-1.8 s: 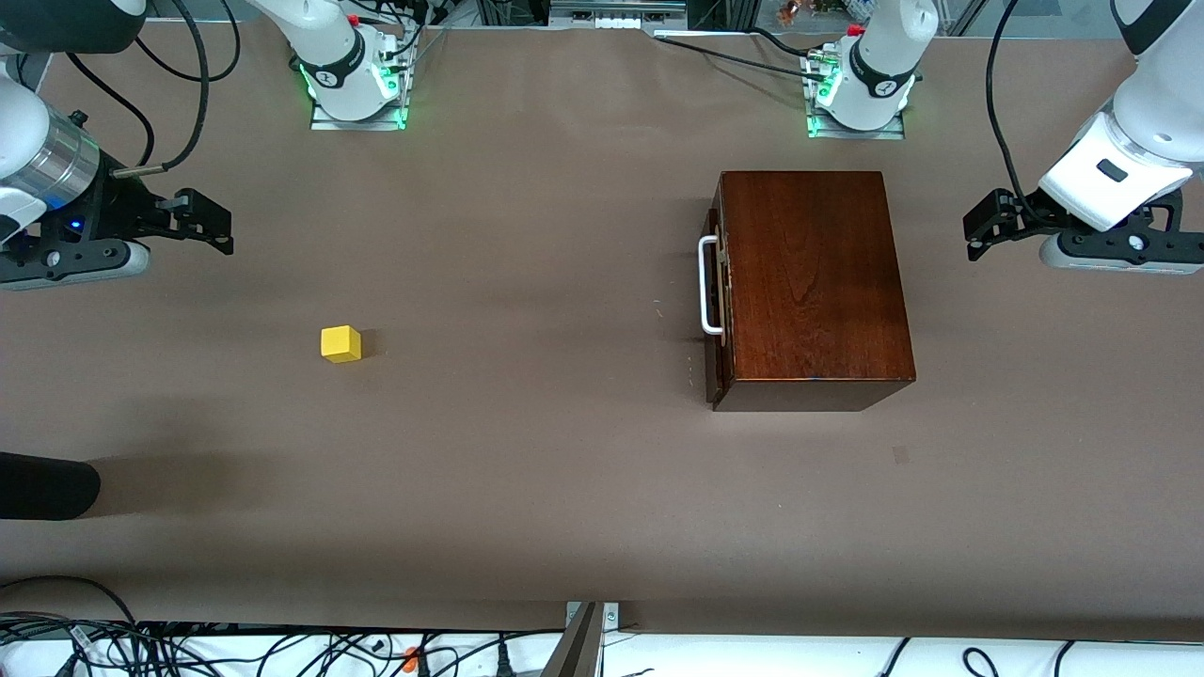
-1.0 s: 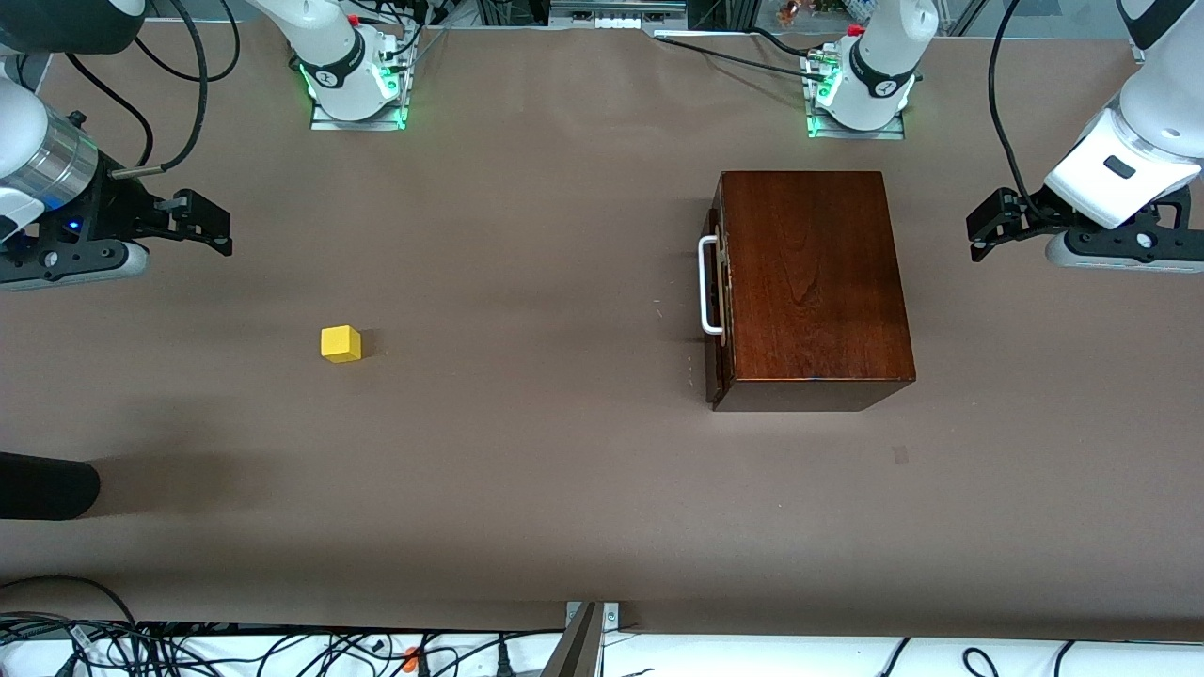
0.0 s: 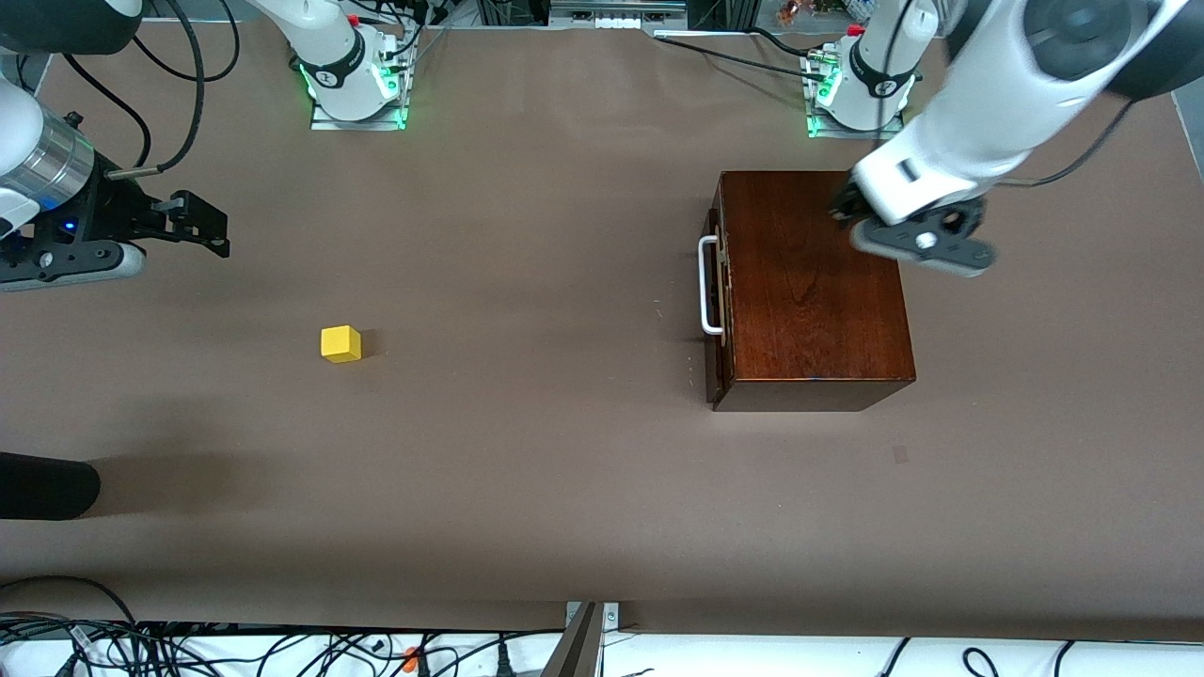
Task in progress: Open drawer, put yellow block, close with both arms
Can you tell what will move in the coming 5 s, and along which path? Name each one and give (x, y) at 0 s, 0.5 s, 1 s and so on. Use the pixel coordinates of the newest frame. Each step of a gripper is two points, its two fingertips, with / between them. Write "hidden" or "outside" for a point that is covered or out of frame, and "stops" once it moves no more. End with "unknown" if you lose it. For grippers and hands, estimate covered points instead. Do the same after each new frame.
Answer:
wooden drawer with white handle: (798, 286) (798, 286) (798, 286) (798, 286) (798, 286) (798, 286) (788, 286) (769, 286) (748, 286) (728, 286) (727, 286)
robot's left gripper: (841, 226)/(913, 243) (685, 251)/(748, 258) (642, 266)/(696, 261) (651, 273)/(702, 267) (665, 280)/(714, 274) (665, 283)/(713, 276) (656, 279)/(704, 273) (625, 279)/(675, 274) (601, 275)/(652, 272) (583, 272)/(635, 270) (583, 271)/(634, 269)

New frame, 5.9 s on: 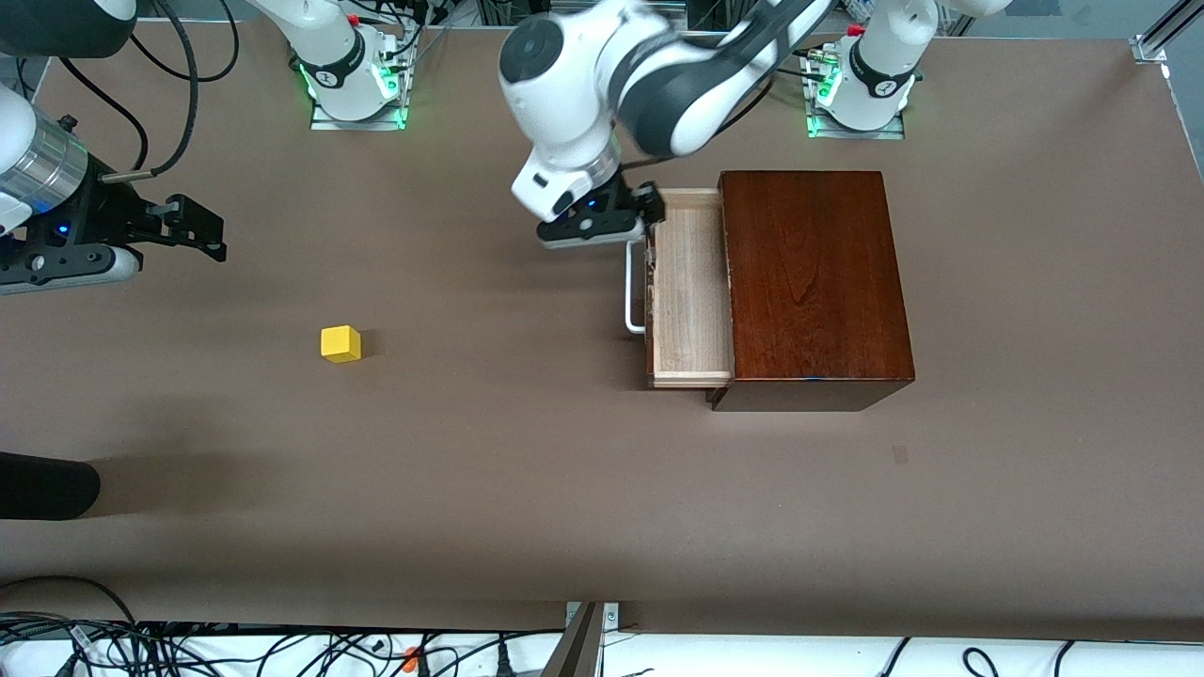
yellow block: (340, 344) (340, 344) (340, 344) (340, 344) (340, 344) (340, 344) (340, 344) (340, 344) (358, 343) (383, 342) (503, 316)
robot's left gripper: (592, 238)/(650, 231) (707, 259)/(778, 250) (839, 285)/(915, 288) (943, 275)/(1018, 286) (963, 256)/(1038, 265) stops
robot's right gripper: (144, 264)/(220, 255) (144, 263)/(220, 255) (145, 263)/(221, 254) (153, 248)/(227, 239) (189, 290)/(258, 282) (271, 358)/(329, 350) (304, 346)/(355, 339) (311, 346)/(357, 340) (323, 346)/(351, 342) (357, 346)/(388, 334) (486, 318)/(512, 295)

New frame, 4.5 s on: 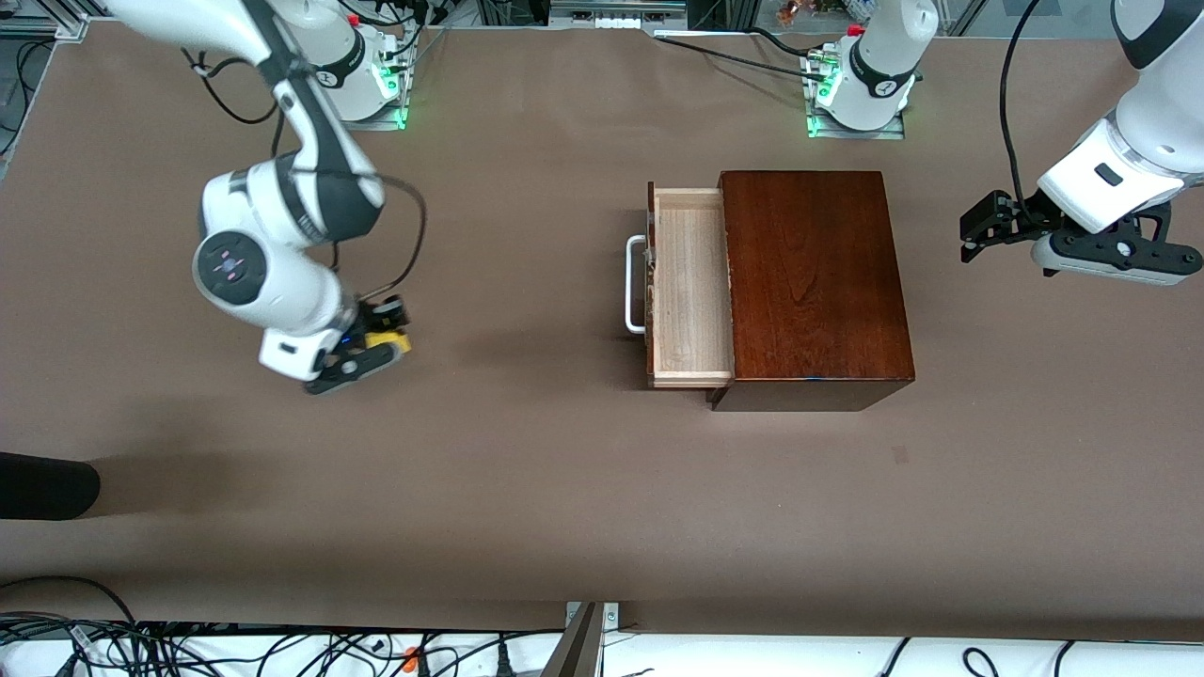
yellow block: (386, 342) (515, 311) (621, 269) (666, 237) (683, 239) (677, 257) stops
robot's left gripper: (967, 255)/(1042, 267) (966, 255)/(1042, 268) (965, 255)/(1041, 268) (962, 252)/(1039, 266) (961, 250)/(1037, 264) (960, 247)/(1036, 261) (960, 247)/(1036, 261) (960, 247)/(1036, 261) (947, 252)/(1018, 266) (872, 225)/(932, 248) (717, 204)/(754, 256)
robot's right gripper: (367, 344)/(397, 331) (500, 314)/(525, 290) (615, 274)/(632, 247) (663, 243)/(673, 217) (682, 251)/(686, 226) (677, 270)/(678, 245) (677, 277)/(677, 252) (679, 286)/(682, 243) (644, 253)/(662, 202) (418, 304)/(478, 248) (250, 313)/(328, 271)

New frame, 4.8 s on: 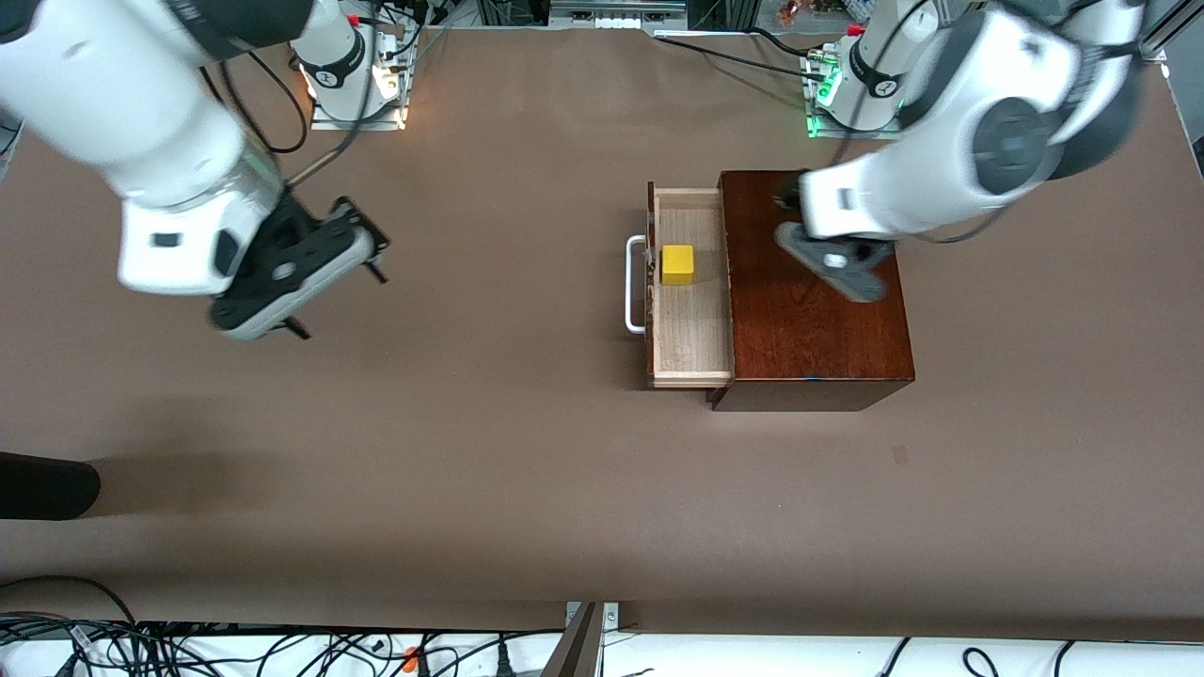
yellow block: (677, 265) (677, 265) (677, 265) (684, 265) (707, 265) hidden hidden hidden hidden hidden hidden
wooden drawer with white handle: (724, 286) (724, 286) (724, 286) (732, 286) (756, 286) (794, 286) stops
robot's left gripper: (781, 209)/(830, 248) (663, 213)/(680, 271) (587, 213)/(580, 264) (614, 241)/(603, 288) (652, 246)/(647, 296) (691, 266)/(692, 318) (688, 267)/(692, 320) (719, 226)/(762, 275) (891, 271)/(964, 298) (993, 265)/(1070, 266) (983, 250)/(1057, 250)
robot's right gripper: (306, 330)/(377, 280) (181, 249)/(264, 218) (97, 217)/(176, 202) (110, 243)/(187, 233) (114, 256)/(190, 247) (119, 268)/(196, 257) (122, 269)/(199, 258) stops

